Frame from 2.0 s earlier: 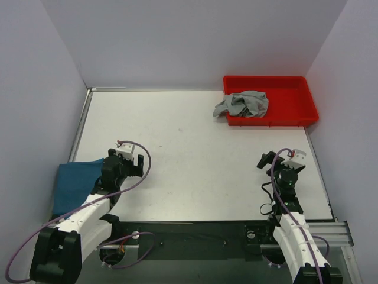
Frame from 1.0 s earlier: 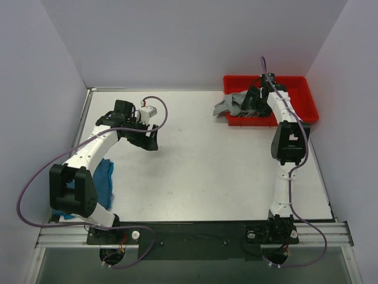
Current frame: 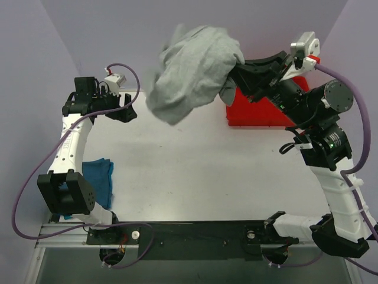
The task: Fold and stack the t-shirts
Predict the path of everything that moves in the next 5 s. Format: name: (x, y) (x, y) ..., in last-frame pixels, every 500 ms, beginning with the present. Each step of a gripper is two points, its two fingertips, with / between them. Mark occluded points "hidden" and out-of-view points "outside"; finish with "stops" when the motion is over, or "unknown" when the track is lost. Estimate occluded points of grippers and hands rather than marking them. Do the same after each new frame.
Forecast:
grey t-shirt: (194, 72) (186, 152) (187, 149) (188, 148) (187, 139) (192, 105) (154, 113) (179, 144) (214, 164) (214, 172) (213, 170)
robot's left gripper: (122, 109)/(137, 115) (118, 114)/(133, 122) (152, 156)/(159, 170) (162, 158)/(169, 172) (157, 142)/(157, 142) (102, 57)/(102, 57) (55, 27)/(55, 27) (154, 81)/(154, 81) (210, 147)/(203, 168) (162, 155)/(166, 170) (165, 149)/(170, 164)
robot's right gripper: (223, 62)/(223, 62) (184, 127)/(191, 125) (205, 151)/(217, 149) (198, 176)/(202, 175) (217, 143)/(217, 143) (268, 84)/(268, 84) (246, 107)/(246, 107) (237, 107)/(237, 107) (232, 103)/(245, 104) (230, 183)/(243, 184) (229, 194)/(229, 194)

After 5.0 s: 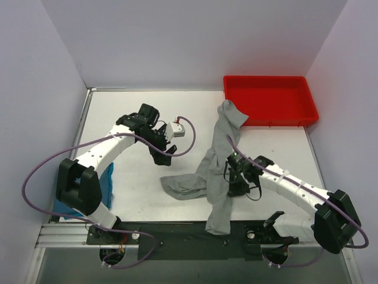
grey t-shirt: (213, 170) (210, 156) (216, 161) (215, 157) (209, 134) (196, 102) (175, 115) (174, 65) (176, 91) (177, 131) (177, 131)
robot's left gripper: (165, 150)/(170, 165) (166, 145)/(169, 160) (166, 168)/(168, 182) (168, 178)/(168, 178) (145, 102)/(145, 102) (81, 55)/(81, 55) (98, 48)/(98, 48) (80, 14)/(80, 14) (98, 89)/(98, 89) (115, 155)/(115, 155) (116, 158)/(116, 158)
robot's right gripper: (230, 196)/(230, 196) (243, 131)/(243, 131) (254, 156)/(254, 156) (257, 156)/(257, 156) (256, 103)/(256, 103) (267, 88)/(267, 88) (244, 55)/(244, 55) (247, 28)/(247, 28) (229, 102)/(229, 102) (212, 154)/(222, 152) (220, 180)/(229, 179)

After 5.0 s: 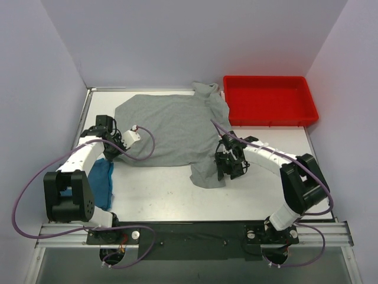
grey t-shirt: (177, 131) (177, 130) (161, 127) (163, 134) (165, 66) (183, 109) (184, 162) (183, 163) (183, 159) stops
robot's left gripper: (116, 158)/(116, 158) (108, 141)/(108, 141) (55, 72)/(55, 72) (72, 55)/(72, 55) (63, 13)/(63, 13) (96, 95)/(96, 95) (111, 191)/(111, 191) (114, 173)/(114, 173) (121, 160)/(121, 160) (124, 158)/(124, 158) (110, 133)/(115, 147)
robot's right gripper: (220, 180)/(229, 179) (233, 170)/(233, 170) (267, 117)/(267, 117) (249, 72)/(249, 72) (267, 9)/(267, 9) (255, 109)/(255, 109) (237, 210)/(237, 210) (236, 191)/(236, 191) (237, 166)/(237, 166) (240, 164)/(240, 164) (241, 157)/(254, 159)

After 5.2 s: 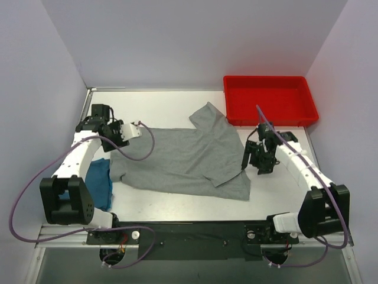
grey t-shirt: (183, 159) (186, 159) (190, 160) stops
robot's left gripper: (110, 136)/(114, 148) (119, 163)/(119, 176) (132, 185)/(130, 199) (129, 192)/(130, 192) (118, 189)/(118, 189) (117, 179)/(113, 198) (131, 158)/(134, 176) (133, 156)/(136, 175) (132, 155)/(136, 174) (142, 154)/(144, 172) (215, 167)/(210, 179)
robot's right gripper: (243, 170)/(255, 173) (245, 193)/(245, 193) (258, 188)/(258, 188) (259, 188)/(259, 188) (259, 191)/(259, 191) (261, 176)/(272, 184) (247, 177)/(247, 177) (243, 185)/(243, 185) (238, 177)/(238, 177) (245, 164)/(245, 164) (251, 165)/(257, 168)

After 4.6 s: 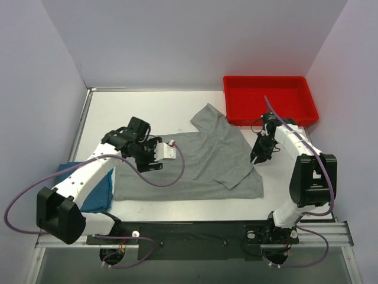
robot's left gripper: (153, 154)/(153, 170) (223, 173)/(216, 186) (234, 177)/(228, 188) (228, 184)/(228, 184) (223, 171)/(223, 171) (215, 166)/(216, 170) (204, 155)/(209, 162) (164, 130)/(172, 138) (118, 126)/(129, 133) (118, 126)/(127, 134) (121, 133)/(127, 140)
robot's right gripper: (250, 162)/(252, 163) (251, 165)/(257, 168) (249, 166)/(253, 168) (250, 167)/(250, 167) (247, 157)/(247, 157) (239, 152)/(242, 153) (240, 152)/(240, 152) (237, 160)/(237, 160) (214, 100)/(223, 99) (209, 117)/(217, 115) (211, 105)/(220, 103)

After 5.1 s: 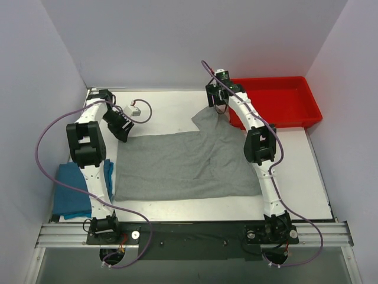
grey t-shirt: (191, 162) (191, 162) (190, 162) (189, 170) (188, 174) stops
robot's left gripper: (121, 134)/(127, 142) (125, 143)/(125, 143) (123, 135)/(123, 135) (122, 149)/(122, 149) (121, 147)/(121, 147) (119, 159)/(119, 159) (118, 159)/(114, 174) (130, 177)/(130, 178) (156, 141)/(156, 150) (215, 164)/(218, 172) (221, 168)/(221, 169)
robot's right gripper: (211, 104)/(222, 102) (213, 114)/(215, 114) (217, 116)/(217, 116) (228, 149)/(228, 149) (235, 176)/(235, 176) (239, 181)/(239, 181) (240, 182)/(240, 182) (239, 181)/(239, 181) (249, 169)/(254, 171) (241, 165)/(245, 167) (243, 172)/(243, 172)

